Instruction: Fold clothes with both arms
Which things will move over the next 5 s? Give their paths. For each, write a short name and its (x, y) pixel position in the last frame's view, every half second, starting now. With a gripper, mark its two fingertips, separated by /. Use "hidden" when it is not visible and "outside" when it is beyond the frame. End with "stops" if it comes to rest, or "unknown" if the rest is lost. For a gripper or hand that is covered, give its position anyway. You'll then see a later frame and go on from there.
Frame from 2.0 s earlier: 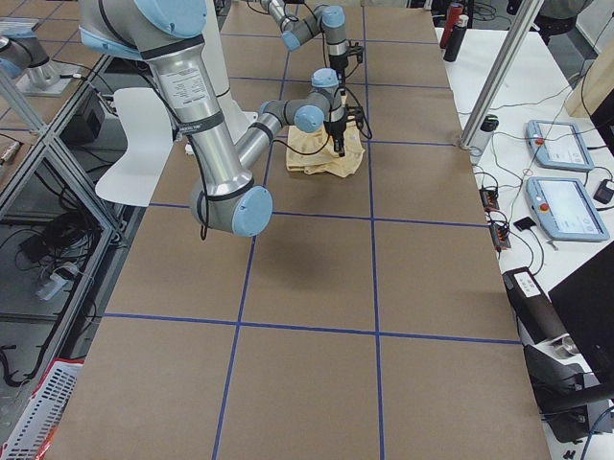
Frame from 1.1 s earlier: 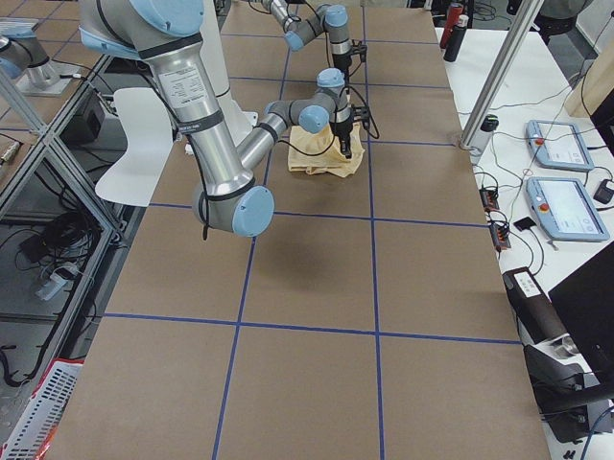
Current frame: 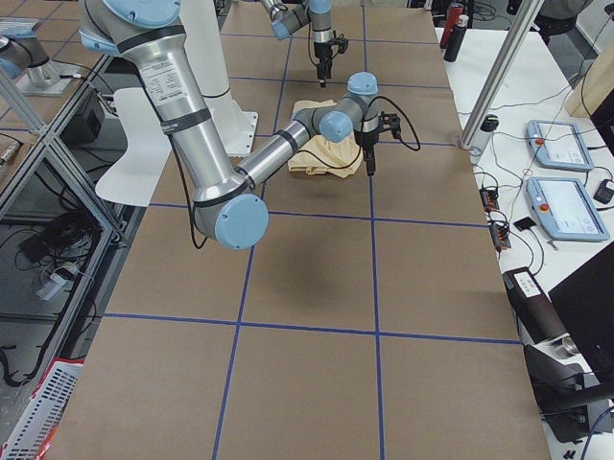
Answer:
pale yellow shirt: (325, 139) (325, 139) (325, 139) (325, 139) (326, 138) (330, 132) (338, 126) (356, 119) (366, 115) stops
robot's left gripper: (329, 80)/(324, 88) (308, 93)/(303, 100) (300, 104)/(296, 110) (298, 108)/(297, 110) (299, 106)/(299, 106) (319, 96)/(319, 96) (358, 92)/(358, 92) (392, 92)/(392, 92) (405, 76)/(403, 82) (401, 61)/(394, 72) (399, 59)/(392, 70)
robot's right gripper: (366, 156)/(370, 174) (367, 160)/(372, 178) (367, 160)/(371, 179) (367, 160)/(371, 179) (367, 161)/(371, 179) (367, 161)/(371, 180) (367, 161)/(370, 180) (366, 161)/(370, 180) (367, 157)/(370, 176) (365, 137)/(366, 154) (363, 127)/(360, 141)

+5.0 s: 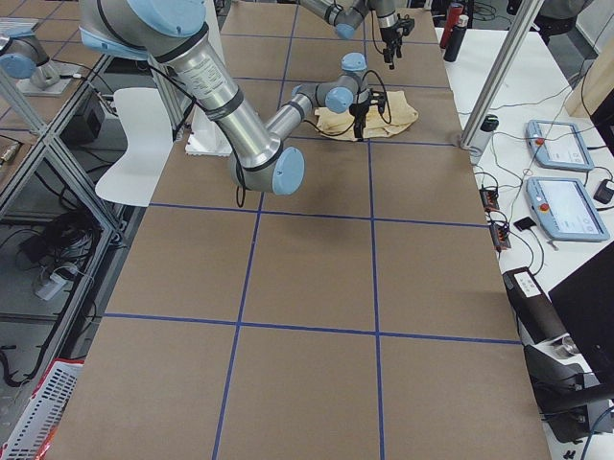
pale yellow shirt: (366, 115) (366, 115) (366, 115) (366, 115) (366, 115) (360, 121) (352, 127) (346, 133) (343, 136) (339, 139) (339, 140)
robot's right gripper: (363, 127)/(360, 141) (359, 131)/(358, 139) (357, 133)/(355, 141) (354, 136)/(353, 142) (352, 138)/(352, 140) (351, 138)/(351, 139) (341, 144)/(341, 144) (317, 151)/(317, 151) (314, 157)/(314, 157) (319, 155)/(319, 159) (328, 131)/(326, 143)

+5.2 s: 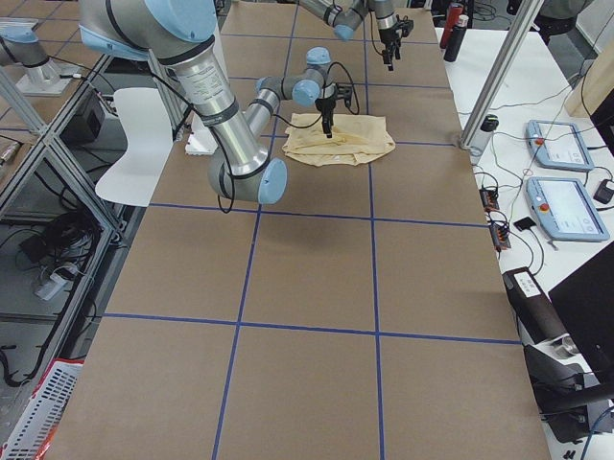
robot's right gripper: (330, 125)/(329, 139) (329, 131)/(328, 137) (328, 134)/(327, 138) (329, 140)/(329, 140) (327, 152)/(327, 152) (327, 157)/(327, 157) (325, 148)/(325, 151) (309, 134)/(306, 145) (302, 138)/(300, 147) (304, 145)/(304, 146) (298, 152)/(298, 152)

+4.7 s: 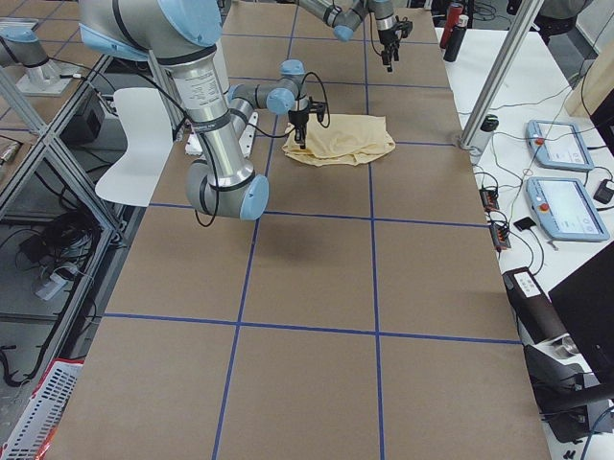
robot's left gripper: (396, 62)/(390, 72) (396, 62)/(389, 73) (393, 64)/(387, 74) (370, 71)/(366, 78) (323, 89)/(322, 94) (296, 107)/(296, 112) (293, 114)/(293, 118) stops
robot's right gripper: (303, 149)/(303, 149) (295, 155)/(295, 155) (299, 150)/(298, 158) (313, 141)/(310, 156) (317, 149)/(315, 166) stops

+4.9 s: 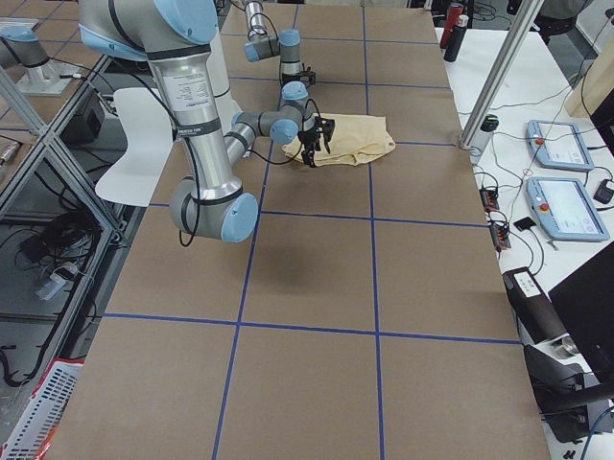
pale yellow shirt: (339, 140) (339, 140) (339, 140) (338, 139) (336, 137) (334, 134) (328, 132) (316, 132) (308, 132) (319, 136) (325, 138)
robot's left gripper: (293, 119)/(293, 119) (292, 117)/(292, 117) (292, 117)/(292, 117) (292, 116)/(292, 116) (292, 116)/(292, 116) (291, 113)/(291, 114) (280, 100)/(280, 100) (269, 85)/(269, 85) (281, 90)/(281, 91) (303, 94)/(303, 95) (321, 99)/(321, 99)
robot's right gripper: (318, 152)/(313, 167) (314, 155)/(310, 167) (313, 156)/(309, 166) (312, 160)/(310, 164) (311, 160)/(310, 163) (310, 156)/(310, 156) (297, 138)/(297, 139) (281, 128)/(281, 128) (295, 142)/(295, 142) (317, 146)/(316, 146) (330, 145)/(330, 146)

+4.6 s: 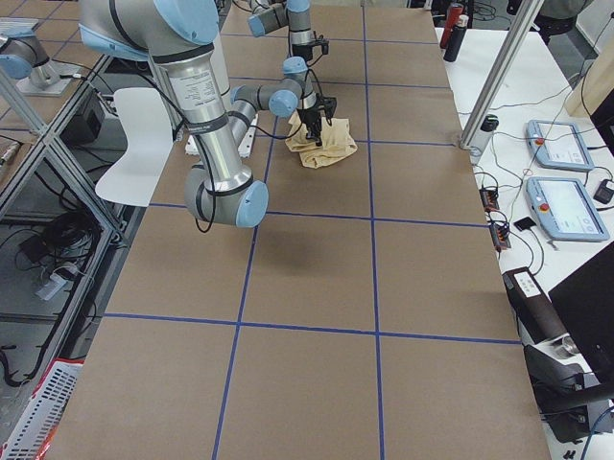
pale yellow shirt: (321, 137) (326, 138) (332, 139) stops
robot's left gripper: (307, 95)/(307, 95) (324, 99)/(324, 100) (338, 108)/(338, 108) (346, 109)/(346, 109) (354, 95)/(352, 101) (360, 83)/(354, 92) (360, 82)/(355, 91) (359, 82)/(354, 91) (359, 81)/(354, 90) (359, 81)/(354, 90) (358, 76)/(352, 84)
robot's right gripper: (320, 146)/(320, 146) (332, 146)/(332, 147) (338, 153)/(337, 153) (341, 153)/(340, 155) (346, 131)/(343, 145) (333, 115)/(328, 130) (316, 123)/(310, 136) (334, 129)/(331, 137) (357, 138)/(357, 139) (374, 135)/(373, 144) (378, 131)/(377, 147)

